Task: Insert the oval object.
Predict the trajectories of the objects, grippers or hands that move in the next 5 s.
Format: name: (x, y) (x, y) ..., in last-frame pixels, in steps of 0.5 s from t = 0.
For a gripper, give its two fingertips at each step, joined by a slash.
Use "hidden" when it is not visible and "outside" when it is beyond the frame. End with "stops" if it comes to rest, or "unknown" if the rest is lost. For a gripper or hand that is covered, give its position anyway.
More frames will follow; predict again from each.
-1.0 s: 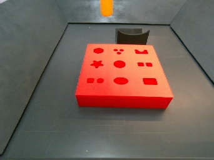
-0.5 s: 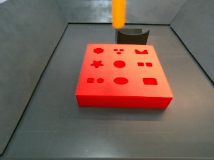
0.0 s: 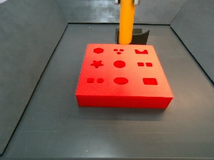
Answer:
orange oval peg: (126, 19) (122, 27) (120, 40) (118, 52) (122, 59) (123, 62) (124, 64) (124, 66) (124, 66) (124, 66) (123, 67)
gripper: (137, 4)/(116, 3) (130, 20)/(114, 16) (126, 37)/(114, 30) (120, 51)/(116, 42) (119, 59)/(121, 50) (126, 61)/(128, 52) (123, 64)/(126, 55) (123, 64)/(126, 55) stops

